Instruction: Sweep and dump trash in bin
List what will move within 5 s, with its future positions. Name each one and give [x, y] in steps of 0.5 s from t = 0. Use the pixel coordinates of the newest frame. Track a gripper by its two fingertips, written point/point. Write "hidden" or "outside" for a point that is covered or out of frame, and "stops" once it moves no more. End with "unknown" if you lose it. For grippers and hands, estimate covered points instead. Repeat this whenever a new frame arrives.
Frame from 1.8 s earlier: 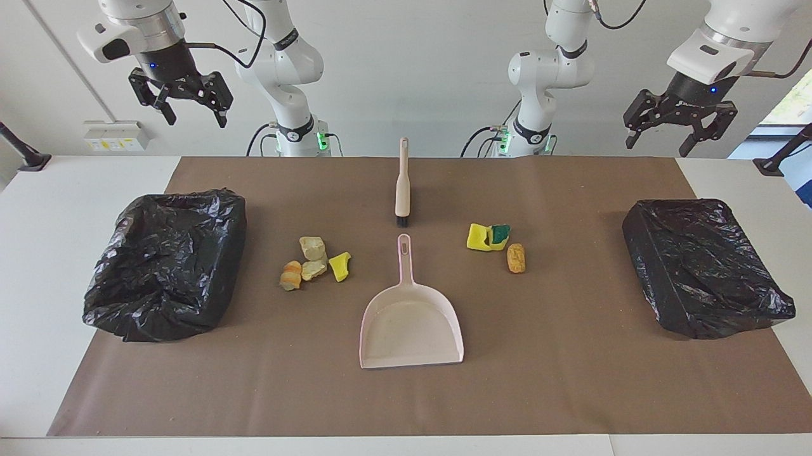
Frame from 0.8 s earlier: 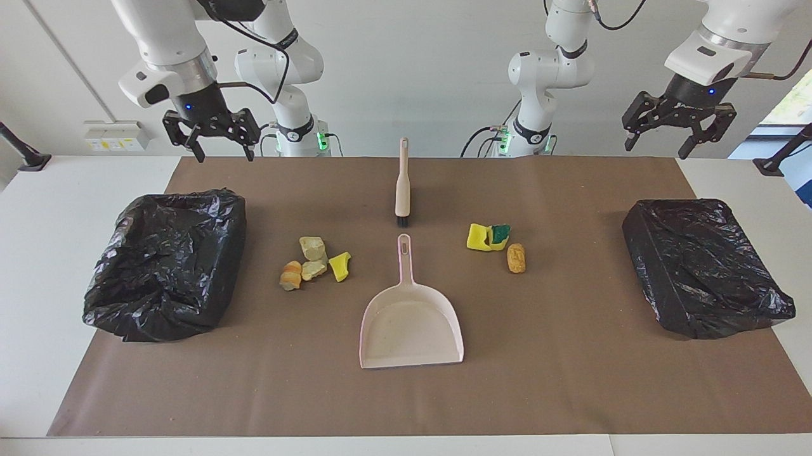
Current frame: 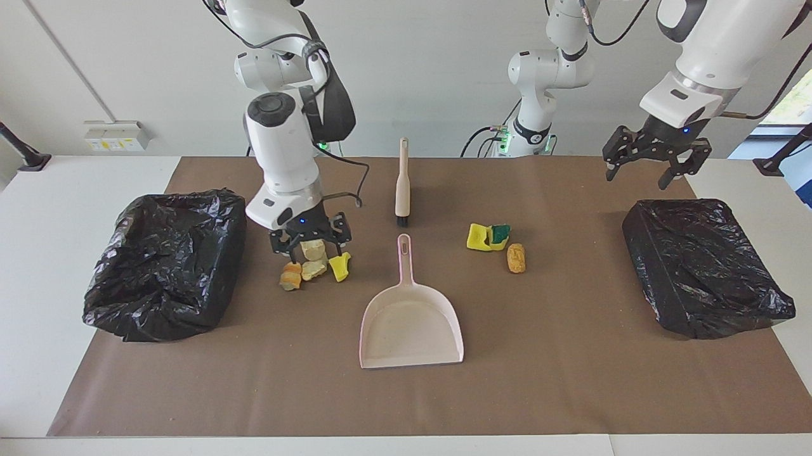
pink dustpan: [410, 318] [410, 318] [410, 318] [410, 318] [410, 318] [406, 317] [392, 314] [341, 267] [314, 233] [351, 234] [391, 232]
hand brush with beige handle: [402, 185] [402, 185] [402, 185] [402, 185] [402, 185] [402, 185] [402, 185] [413, 192] [450, 211] [530, 245] [559, 247]
robot's left gripper: [570, 199]/[615, 206] [526, 188]/[567, 194] [467, 166]/[502, 170] [419, 159]/[450, 162] [393, 150]/[422, 154] [393, 153]/[420, 156] [393, 160]/[414, 162] [403, 165]/[411, 165] [451, 192]/[460, 192] [531, 214]/[540, 215] [548, 210]/[557, 211]
robot's right gripper: [326, 274]/[365, 268] [353, 274]/[389, 268] [367, 272]/[403, 265] [384, 269]/[418, 262] [386, 271]/[412, 266] [379, 269]/[391, 266] [329, 238]/[340, 231] [269, 221]/[277, 210] [250, 211]/[258, 200] [296, 214]/[302, 204] [348, 215]/[353, 206]

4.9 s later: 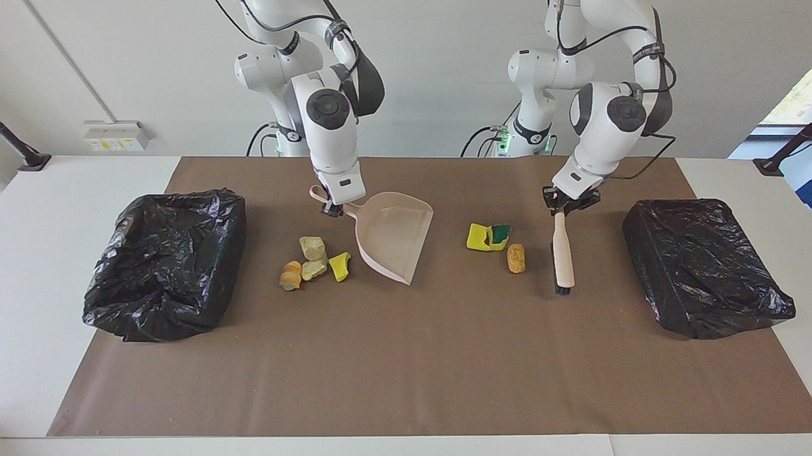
pink dustpan: [388, 232] [400, 233] [422, 230] [434, 229] [434, 229] [419, 229] [388, 228] [331, 229] [214, 229] [148, 220] [148, 220]
hand brush with beige handle: [562, 248] [548, 241] [509, 230] [476, 220] [473, 218] [471, 216] [468, 213] [452, 201] [422, 180] stops
yellow sponge piece: [478, 237] [477, 236] [460, 232] [436, 228] [428, 225] [406, 221] [373, 217] [317, 217] [203, 216] [141, 211] [170, 218]
green and yellow sponge piece: [499, 237] [497, 236] [479, 228] [453, 219] [450, 221] [435, 221] [406, 219] [351, 221] [241, 223] [183, 210] [192, 211]
small brown bread roll: [516, 258] [513, 258] [487, 251] [461, 244] [446, 244] [420, 243] [386, 242] [326, 243] [209, 245] [165, 235] [210, 246]
robot's left gripper: [552, 213]/[562, 214] [534, 203]/[543, 203] [496, 197]/[505, 198] [458, 181]/[466, 183] [461, 185]/[470, 187] [470, 185]/[479, 187] [460, 179]/[469, 180] [424, 156]/[432, 156] [418, 155]/[426, 155] stops
robot's right gripper: [341, 214]/[346, 204] [368, 213]/[373, 204] [389, 214]/[393, 206] [392, 214]/[396, 205] [392, 214]/[396, 205] [384, 211]/[389, 203] [325, 203]/[331, 194] [241, 203]/[251, 194] [128, 196]/[139, 187] [81, 193]/[91, 183] [85, 202]/[90, 191]

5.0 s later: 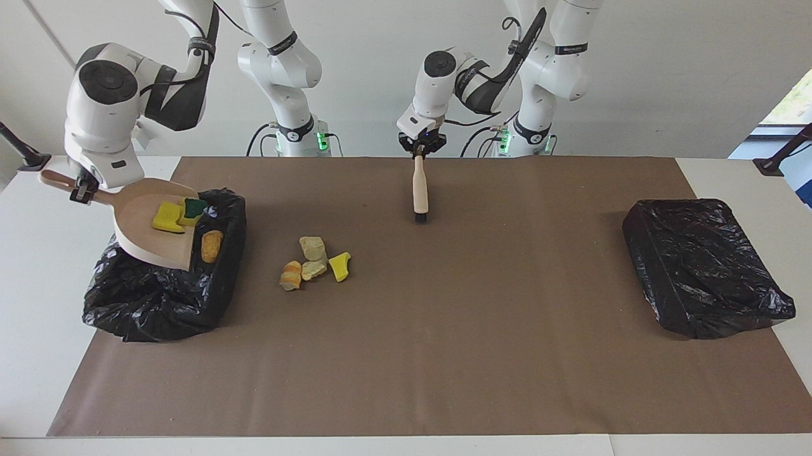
pink dustpan: [148, 219] [138, 222] [134, 217] [168, 199] [202, 204] [269, 221] [318, 232] [407, 262] [417, 297] stops
yellow sponge piece: [169, 218] [178, 222] [179, 227] [171, 234] stops
robot's left gripper: [413, 157]/[421, 158] [413, 158]/[421, 158] [411, 158]/[424, 159] [412, 173]/[443, 175] [456, 202]/[491, 207] [532, 195]/[575, 202] [598, 154]/[648, 160] [609, 142]/[659, 150] [611, 133]/[660, 142] [618, 131]/[667, 139] [618, 131]/[667, 139]
robot's right gripper: [85, 201]/[91, 190] [78, 207]/[80, 194] [65, 194]/[67, 181] [106, 174]/[108, 161] [166, 183]/[171, 172] [248, 190]/[256, 182] [358, 203]/[368, 198] [395, 233]/[407, 232] [416, 246]/[428, 246] [414, 250]/[426, 250] [409, 250]/[424, 251]

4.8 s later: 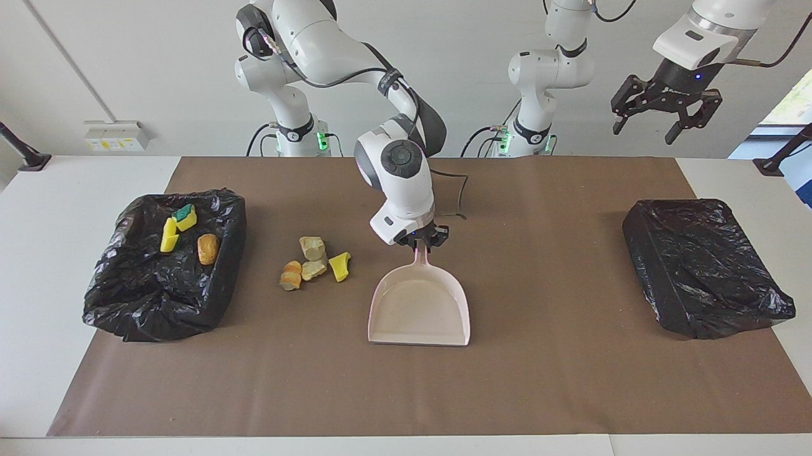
pink dustpan: [420, 299] [417, 300] [416, 300] [416, 300] [416, 300] [416, 300] [416, 300] [417, 300] [421, 295] [433, 287] [434, 277]
hand brush with beige handle: hidden [416, 177] [416, 177] [416, 177] [416, 177] [416, 177] hidden hidden [409, 178] [365, 179] [302, 193]
robot's left gripper: [618, 131]/[667, 139] [618, 130]/[666, 139] [594, 156]/[643, 167] [510, 209]/[552, 220] [433, 244]/[470, 252] [394, 252]/[428, 258] [404, 258]/[430, 262] [418, 261]/[429, 263] [439, 249]/[450, 253] [463, 249]/[472, 256] [467, 246]/[474, 255]
robot's right gripper: [413, 251]/[425, 251] [395, 251]/[425, 252] [363, 210]/[401, 209] [362, 168]/[398, 166] [380, 146]/[411, 146] [401, 150]/[430, 150] [402, 153]/[430, 154] [409, 155]/[421, 156] [405, 151]/[413, 152] [360, 145]/[369, 145] [302, 156]/[311, 156]

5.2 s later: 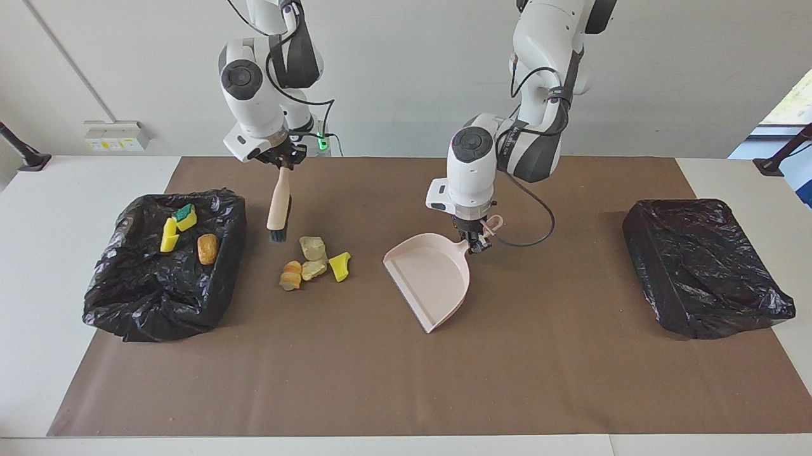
pink dustpan: [433, 274] [430, 266] [422, 259] [419, 256] [419, 256] [419, 256] [427, 251] [447, 239] [456, 228] stops
hand brush with beige handle: [279, 200] [259, 223] [278, 250] [329, 250] [335, 238] [323, 227] [317, 235] [345, 230] [359, 215] [395, 204] [416, 197]
small yellow sponge wedge: [340, 266] [340, 266] [344, 265] [377, 260] [401, 257] [417, 255] [430, 250] [448, 238] [457, 228] [456, 224] [467, 232]
pale bread chunk: [312, 248] [312, 248] [316, 246] [349, 232] [368, 222] [377, 215] [379, 213] [379, 213] [387, 213] [411, 215] [431, 215]
flat pale bread piece: [313, 269] [313, 269] [321, 265] [360, 248] [384, 241] [398, 240] [410, 235] [430, 222] [442, 211] [442, 207] [450, 208]
orange striped croissant piece: [291, 275] [291, 275] [301, 272] [345, 258] [372, 256] [387, 259] [400, 255] [418, 241] [429, 229] [430, 225] [445, 237]
robot's left gripper: [466, 243]/[473, 251] [459, 231]/[464, 239] [454, 230]/[459, 239] [454, 231]/[459, 239] [454, 231]/[459, 239] [454, 231]/[459, 239] [459, 230]/[464, 238] [487, 214]/[491, 223] [493, 206]/[496, 215] stops
robot's right gripper: [283, 167]/[292, 167] [246, 211]/[257, 211] [259, 231]/[269, 230] [325, 217]/[334, 216] [367, 202]/[376, 201] [333, 180]/[343, 180] [295, 207]/[305, 207] [345, 196]/[354, 195] [354, 178]/[363, 180] [398, 175]/[406, 175] [416, 168]/[425, 167]

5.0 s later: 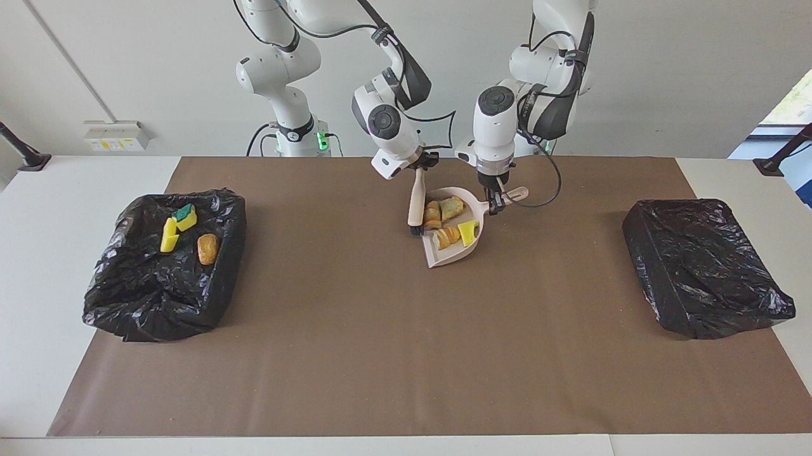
pink dustpan: [454, 223] [454, 223] [465, 225] [573, 234] [663, 225] [720, 232] [748, 234] [776, 230] [790, 225] [792, 222] [793, 217]
hand brush with beige handle: [417, 198] [398, 194] [384, 186] [392, 190] stops
small yellow sponge wedge: [467, 232] [467, 232] [478, 235] [591, 247] [683, 238] [747, 241] [774, 241] [769, 236] [777, 233] [775, 232] [769, 228]
pale bread chunk: [431, 215] [431, 215] [442, 218] [541, 225] [626, 217] [680, 224] [704, 227] [674, 235] [667, 236] stops
flat pale bread piece: [450, 208] [450, 208] [461, 210] [564, 218] [651, 209] [705, 215] [727, 215] [723, 215] [713, 235] stops
orange striped croissant piece: [445, 237] [445, 237] [456, 240] [562, 249] [651, 239] [714, 247] [738, 248] [733, 249] [697, 266] stops
robot's left gripper: [490, 206]/[493, 214] [490, 206]/[493, 214] [519, 210]/[523, 219] [620, 215]/[626, 224] [717, 206]/[725, 215] [776, 205]/[787, 214] outside outside outside outside outside
robot's right gripper: [417, 168]/[426, 168] [387, 159]/[395, 159] [381, 157]/[389, 158] [393, 161]/[401, 162] [388, 162]/[407, 164] [379, 160]/[412, 162] [323, 168]/[360, 171] [265, 152]/[306, 157] [196, 125]/[235, 133] [172, 128]/[213, 135] [177, 135]/[220, 142]

